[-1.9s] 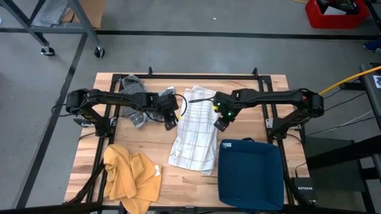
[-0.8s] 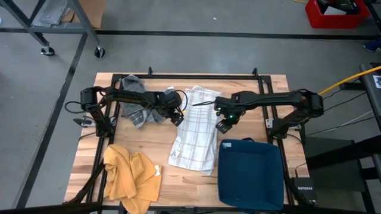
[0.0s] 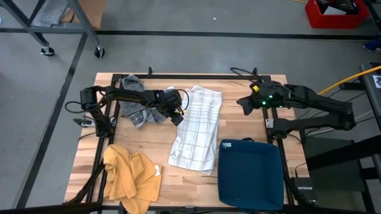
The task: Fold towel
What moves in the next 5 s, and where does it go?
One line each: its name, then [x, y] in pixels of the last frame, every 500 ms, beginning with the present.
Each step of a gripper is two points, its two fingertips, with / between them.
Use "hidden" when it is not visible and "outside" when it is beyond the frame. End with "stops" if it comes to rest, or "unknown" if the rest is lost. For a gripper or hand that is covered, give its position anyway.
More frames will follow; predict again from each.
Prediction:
robot's left gripper: [177, 116]/[181, 120] [177, 117]/[181, 120] [177, 122]/[181, 125] [176, 122]/[179, 126] [176, 122]/[180, 126] [177, 122]/[180, 126] [178, 122]/[181, 125] [180, 125]/[183, 128] [182, 126]/[184, 128] [179, 127]/[180, 127] [178, 122]/[178, 123]
robot's right gripper: [237, 103]/[239, 101] [224, 120]/[230, 117] [218, 130]/[223, 128] [214, 125]/[219, 124] [216, 125]/[221, 124] [213, 127]/[218, 128] [211, 126]/[216, 126] [209, 125]/[214, 126] [208, 125]/[213, 125] [210, 127]/[210, 127] [200, 124]/[200, 124]

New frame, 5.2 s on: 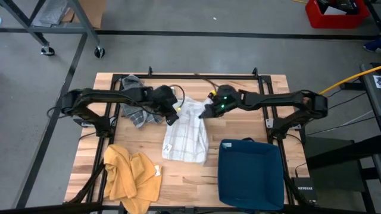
white checked towel: [187, 129] [188, 118] [187, 138] [188, 148] [186, 149] [183, 131] [184, 123] [186, 123] [188, 123] [187, 131] [185, 146]
robot's left gripper: [178, 117]/[178, 117] [172, 111]/[172, 111] [169, 123]/[169, 123] [166, 136]/[166, 136] [171, 137]/[171, 137] [169, 120]/[169, 120] [172, 94]/[172, 94] [172, 70]/[172, 70] [177, 107]/[177, 107] [179, 119]/[179, 119] [172, 139]/[172, 139]
robot's right gripper: [199, 117]/[199, 117] [204, 111]/[204, 111] [204, 126]/[204, 126] [209, 139]/[209, 139] [201, 143]/[201, 143] [201, 123]/[201, 123] [200, 100]/[200, 100] [209, 74]/[209, 74] [211, 107]/[211, 107] [208, 130]/[208, 129] [210, 146]/[210, 145]

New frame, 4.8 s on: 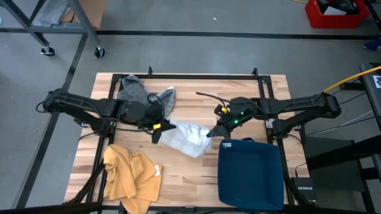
white checked towel: [186, 138] [185, 157] [185, 170] [186, 148] [186, 139] [187, 116] [190, 121] [194, 126] [196, 132] [195, 139] [195, 144]
robot's left gripper: [176, 127]/[176, 127] [167, 153]/[167, 153] [169, 163]/[169, 163] [170, 145]/[170, 145] [172, 132]/[172, 132] [175, 94]/[175, 94] [177, 96]/[177, 96] [182, 127]/[182, 127] [181, 139]/[181, 139] [180, 154]/[180, 155] [180, 152]/[180, 153]
robot's right gripper: [207, 137]/[207, 137] [212, 155]/[212, 155] [213, 169]/[213, 169] [210, 146]/[210, 146] [207, 135]/[207, 135] [209, 98]/[209, 98] [212, 95]/[212, 95] [215, 122]/[215, 122] [217, 137]/[217, 137] [217, 150]/[217, 150] [212, 148]/[212, 148]

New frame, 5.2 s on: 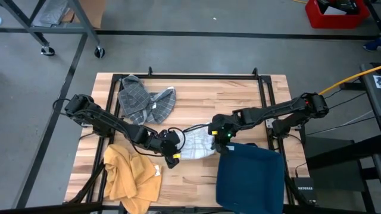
white checked towel: [195, 143] [194, 146] [193, 142] [190, 142] [188, 141] [186, 139] stops
robot's left gripper: [180, 152]/[180, 152] [180, 152]/[180, 152] [182, 154]/[182, 154] [178, 152]/[178, 152] [171, 149]/[171, 149] [164, 146]/[168, 147] [166, 139]/[169, 140] [160, 134]/[163, 136] [172, 128]/[175, 130] [171, 133]/[174, 136] [172, 132]/[175, 135]
robot's right gripper: [212, 149]/[212, 149] [211, 151]/[211, 150] [213, 140]/[213, 140] [210, 137]/[210, 137] [203, 128]/[203, 128] [203, 124]/[205, 121] [206, 122]/[208, 119] [197, 119]/[199, 115] [193, 128]/[195, 124] [196, 129]/[198, 124] [197, 127]/[198, 122]

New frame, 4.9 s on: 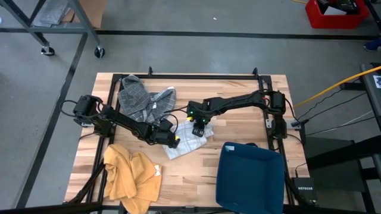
white checked towel: [187, 137] [188, 138] [188, 138] [188, 140] [189, 140] [188, 139] [190, 140] [206, 122] [213, 116] stops
robot's left gripper: [171, 133]/[174, 136] [175, 131]/[178, 134] [175, 141]/[177, 145] [176, 146]/[178, 150] [178, 145]/[180, 149] [180, 131]/[181, 135] [186, 136]/[187, 140] [202, 118]/[204, 121] [221, 106]/[223, 109] [208, 106]/[209, 110] [176, 116]/[177, 121]
robot's right gripper: [197, 128]/[198, 123] [195, 125]/[196, 121] [199, 132]/[200, 127] [203, 134]/[204, 129] [203, 129]/[205, 123] [202, 123]/[204, 117] [203, 123]/[204, 117] [201, 122]/[202, 117] [201, 122]/[202, 117] [202, 118]/[203, 112] [197, 118]/[199, 112]

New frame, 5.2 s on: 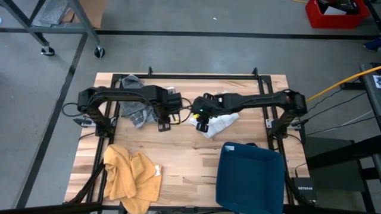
white checked towel: [214, 116] [217, 116] [228, 118] [235, 119] stops
robot's left gripper: [166, 117]/[167, 121] [149, 111]/[151, 116] [139, 112]/[141, 116] [135, 115]/[138, 119] [140, 119]/[143, 122] [141, 124]/[144, 126] [141, 121]/[144, 124] [146, 120]/[149, 123] stops
robot's right gripper: [197, 118]/[198, 112] [203, 117]/[205, 112] [220, 123]/[222, 119] [216, 117]/[218, 112] [205, 111]/[207, 106] [204, 110]/[206, 106] [204, 110]/[206, 106] [197, 106]/[200, 102] [191, 102]/[193, 97] stops

